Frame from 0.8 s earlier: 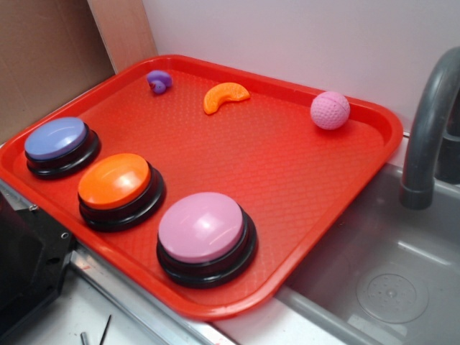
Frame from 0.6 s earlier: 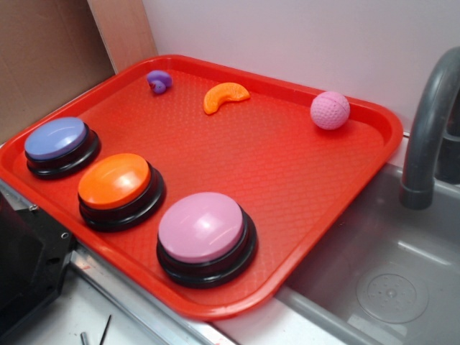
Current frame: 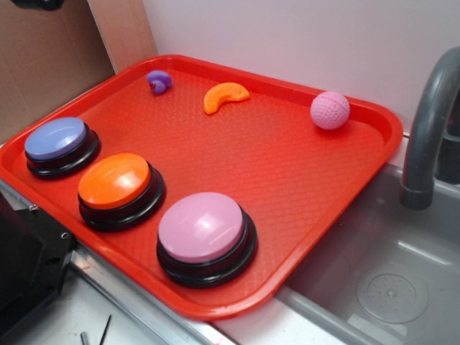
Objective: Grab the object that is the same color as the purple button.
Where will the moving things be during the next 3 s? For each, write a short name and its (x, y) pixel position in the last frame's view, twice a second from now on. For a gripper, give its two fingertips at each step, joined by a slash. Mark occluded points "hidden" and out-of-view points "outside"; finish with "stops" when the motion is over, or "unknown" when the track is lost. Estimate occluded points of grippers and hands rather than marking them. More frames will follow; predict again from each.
purple toy duck: (159, 81) (159, 81) (159, 81) (159, 81) (158, 81) (155, 58) (153, 34)
robot's right gripper: outside (33, 15)/(90, 10) (89, 36)/(142, 27) (126, 66)/(172, 56) (134, 84)/(176, 76) (136, 87)/(167, 81) (146, 47)/(180, 48)

